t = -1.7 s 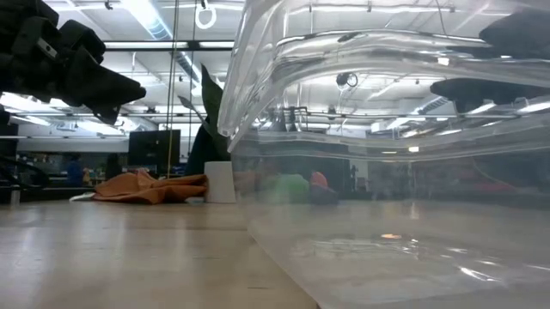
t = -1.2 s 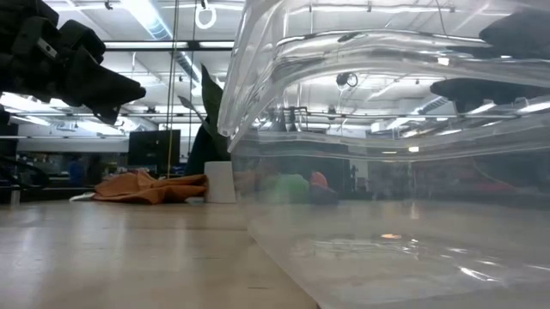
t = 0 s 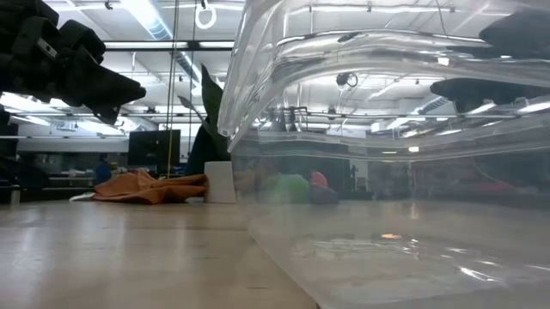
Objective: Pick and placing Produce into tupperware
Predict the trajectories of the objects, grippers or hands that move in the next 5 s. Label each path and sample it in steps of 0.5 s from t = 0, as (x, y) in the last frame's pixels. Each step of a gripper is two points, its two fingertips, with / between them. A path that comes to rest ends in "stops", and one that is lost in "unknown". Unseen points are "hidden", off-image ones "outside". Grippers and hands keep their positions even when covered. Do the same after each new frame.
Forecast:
robot's left gripper: (144, 97)/(139, 91) (144, 97)/(139, 91) (145, 97)/(141, 92) (145, 97)/(141, 92) (150, 85)/(146, 80) (151, 39)/(150, 33) (140, 11)/(138, 5) (135, 8)/(134, 2) (135, 10)/(135, 3) (143, 1)/outside outside
robot's right gripper: (441, 77)/(441, 77) (441, 77)/(441, 77) (441, 77)/(441, 77) (441, 77)/(441, 77) (438, 44)/(438, 44) (442, 10)/(442, 10) outside outside outside outside outside

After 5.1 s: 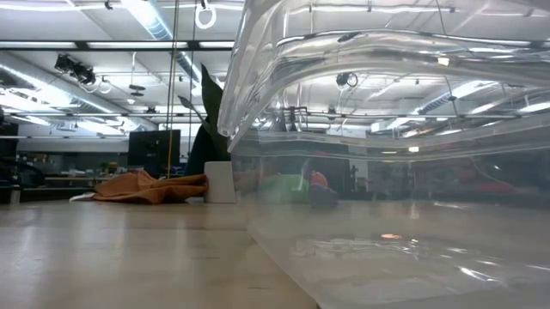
robot's left gripper: outside outside outside outside (197, 60)/(199, 60) (150, 94)/(157, 92) (161, 123)/(176, 118) (187, 117)/(199, 111) (206, 103)/(217, 97) (173, 126)/(183, 127) (139, 152)/(150, 155)
robot's right gripper: outside outside outside outside (330, 1)/(331, 4) (327, 1)/(328, 3) outside stops

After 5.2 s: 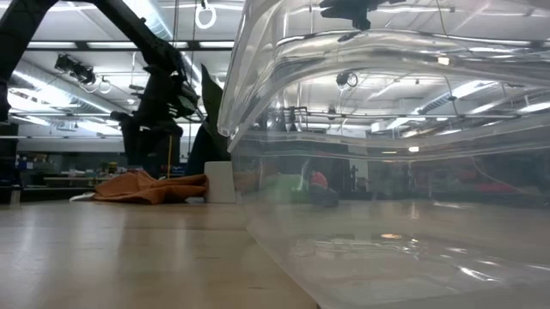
robot's left gripper: (127, 156)/(139, 160) (123, 157)/(140, 162) (112, 172)/(131, 177) (121, 177)/(139, 182) (124, 178)/(143, 182) (125, 178)/(144, 182) (123, 178)/(143, 182) (117, 178)/(136, 184) (115, 181)/(131, 187) (117, 184)/(134, 188) (123, 187)/(142, 190)
robot's right gripper: outside outside outside/(321, 0) outside outside outside outside outside outside outside outside

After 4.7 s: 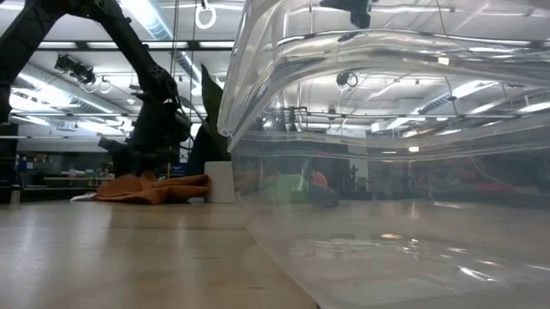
yellow lemon: hidden hidden hidden hidden hidden hidden (168, 152) (192, 124) hidden hidden hidden
robot's left gripper: (119, 185)/(136, 189) (123, 187)/(143, 190) (131, 188)/(153, 192) (136, 190)/(157, 194) (139, 193)/(156, 196) (144, 186)/(160, 188) (160, 156)/(176, 156) (201, 119)/(214, 114) (241, 79)/(252, 67) (275, 48)/(286, 30) (313, 7)/outside

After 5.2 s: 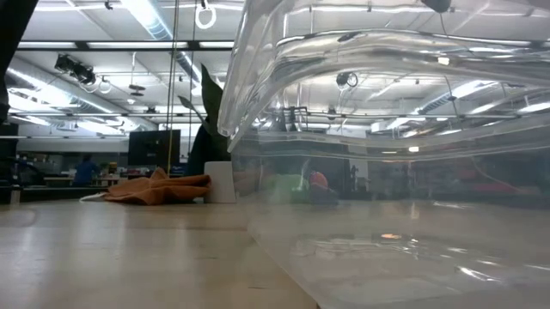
yellow lemon: hidden hidden hidden (382, 14) (370, 70) (352, 101) (347, 118) (342, 133) (344, 139) (345, 145) (346, 149)
robot's left gripper: outside outside outside (402, 35)/outside (344, 115)/(421, 70) (321, 149)/(399, 114) (312, 166)/(389, 137) (308, 174)/(384, 149) (316, 180)/(385, 158) (318, 179)/(387, 157) (314, 189)/(382, 169)

